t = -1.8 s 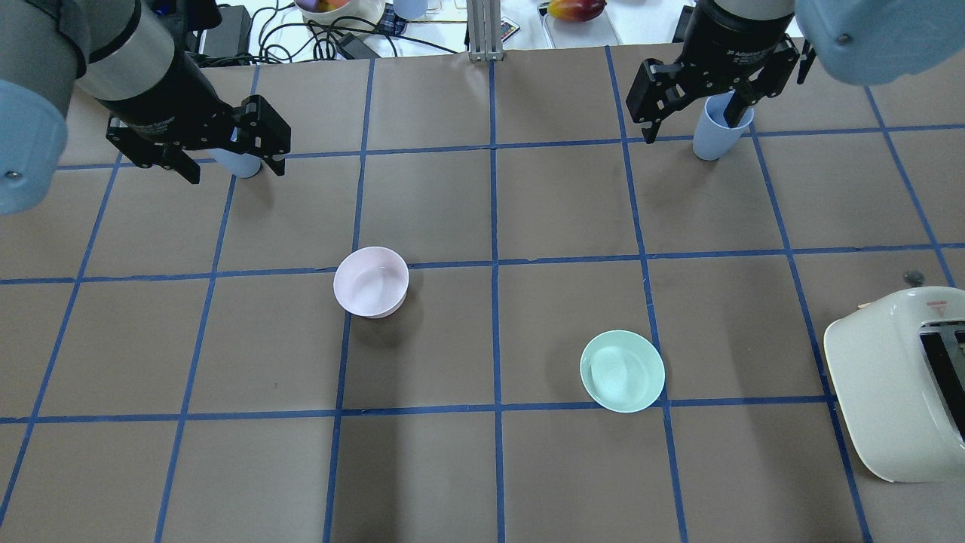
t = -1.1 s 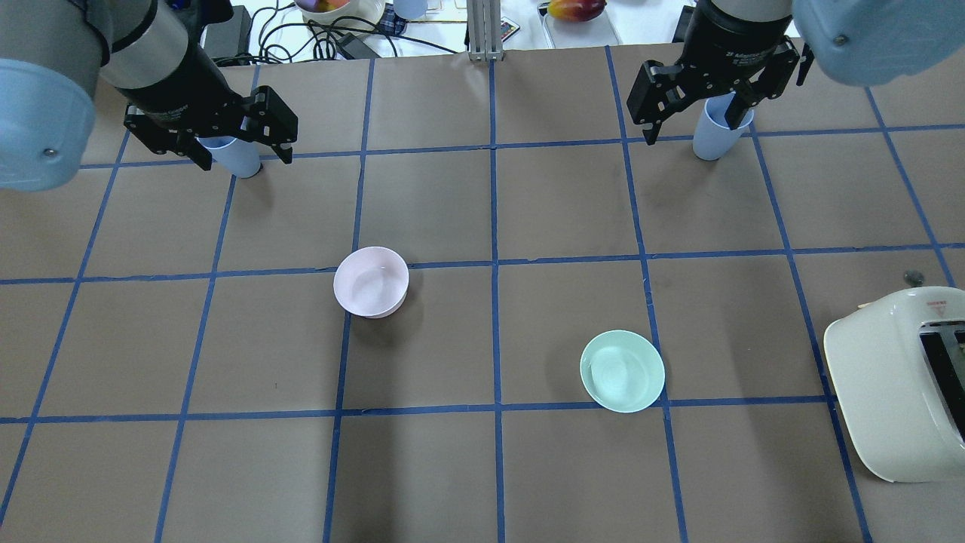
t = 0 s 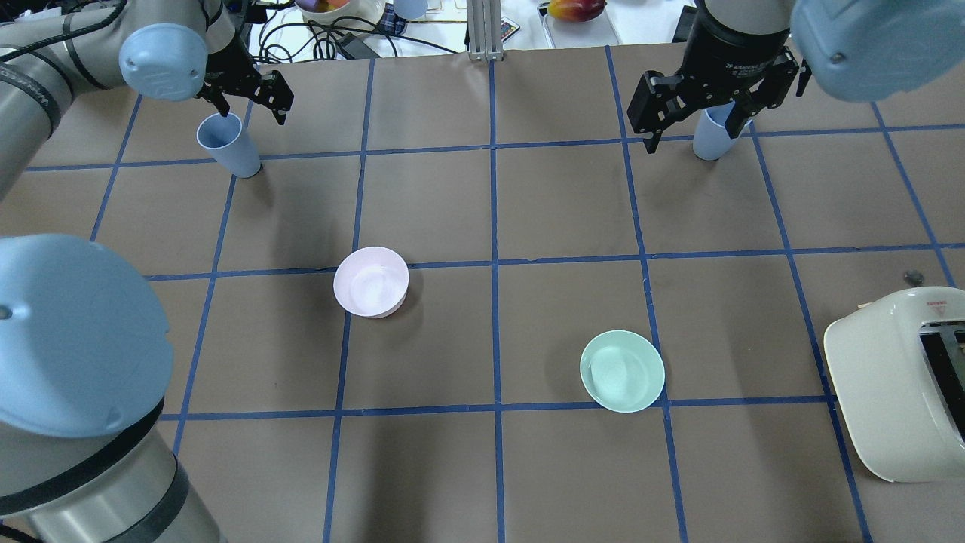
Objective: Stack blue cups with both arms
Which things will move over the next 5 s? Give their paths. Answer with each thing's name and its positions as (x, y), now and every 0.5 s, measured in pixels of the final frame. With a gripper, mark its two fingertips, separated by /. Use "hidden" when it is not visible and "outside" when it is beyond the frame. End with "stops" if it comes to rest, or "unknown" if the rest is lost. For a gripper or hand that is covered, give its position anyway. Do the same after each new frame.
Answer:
blue cup: (229, 145) (229, 145) (230, 144) (252, 131) (273, 118) (371, 129) (450, 152) (467, 157) (478, 159) (488, 162) (491, 160)
robot's left gripper: (228, 112)/(281, 119) (227, 126)/(277, 134) (227, 135)/(266, 142) (245, 141)/(248, 141) (277, 114)/(279, 115) (392, 120)/(395, 120) (475, 140)/(477, 140) (487, 144)/(490, 144) (501, 147)/(503, 147) (502, 155)/(505, 154) (478, 144)/(525, 141)
robot's right gripper: (651, 147)/(726, 134) (651, 149)/(725, 136) (650, 153)/(724, 140) (650, 155)/(724, 142) (650, 155)/(724, 142) (650, 156)/(724, 142) (650, 156)/(724, 143) (650, 157)/(724, 144) (650, 162)/(723, 149) (676, 140)/(749, 130) (700, 74)/(767, 67)

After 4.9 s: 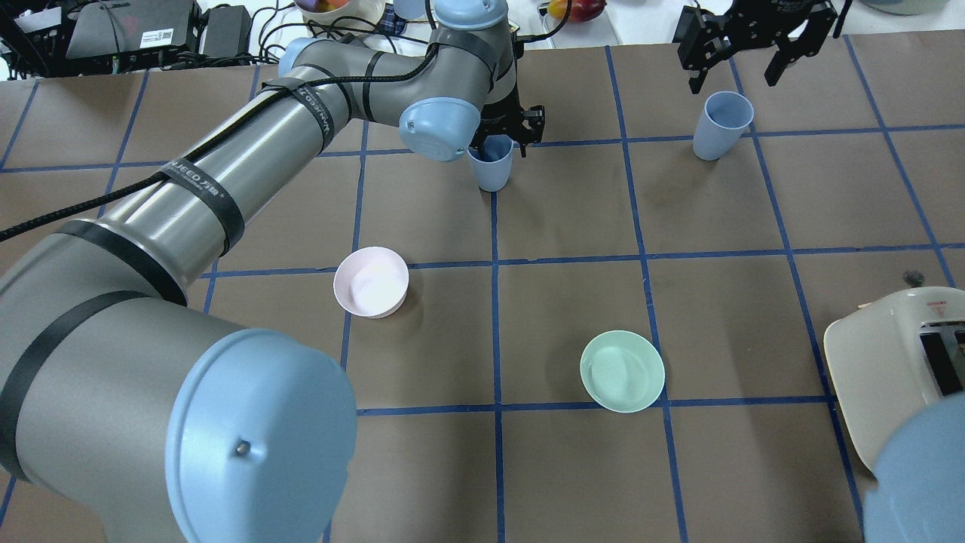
blue cup: (722, 125) (722, 125) (722, 125) (722, 125) (722, 125) (721, 125) (708, 111) (618, 109) (531, 118) (512, 114) (493, 110)
robot's left gripper: (486, 152)/(520, 150) (459, 123)/(518, 120) (403, 130)/(477, 129) (328, 199)/(405, 198) (253, 158)/(326, 157) (246, 151)/(319, 150) stops
robot's right gripper: (696, 90)/(766, 83) (726, 68)/(787, 63) (743, 85)/(798, 80) (737, 112)/(788, 108) (727, 121)/(767, 122) (743, 124)/(748, 124) (741, 110)/(743, 110) (639, 107)/(642, 107) (552, 121)/(555, 122) (523, 111)/(526, 112) (518, 115)/(520, 116)

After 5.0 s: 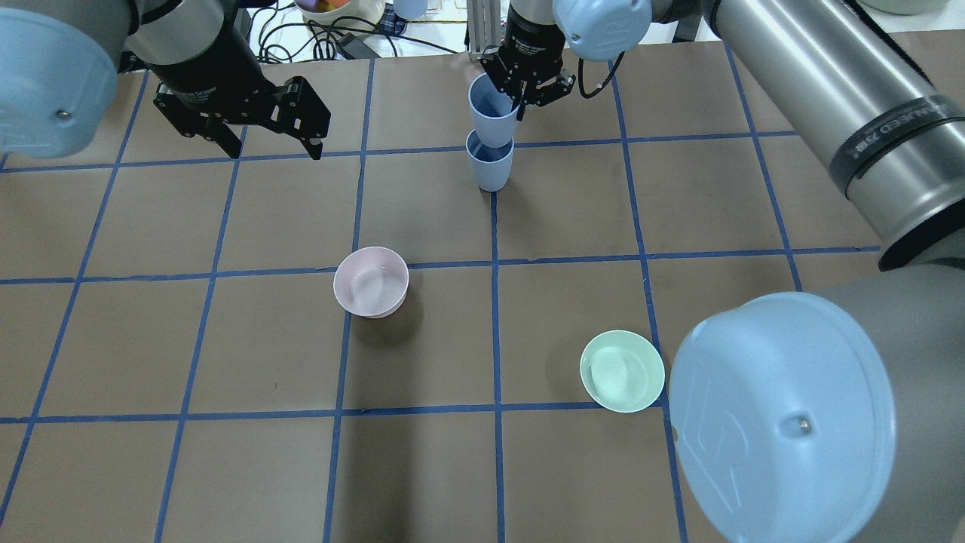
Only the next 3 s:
blue cup: (493, 110) (485, 120) (486, 123) (488, 135) stops
robot's right gripper: (518, 115)/(520, 116) (507, 125)/(510, 125) (508, 126)/(510, 127) (500, 118)/(530, 127) (570, 84)/(632, 87) (675, 102)/(749, 93) (680, 147)/(759, 138)

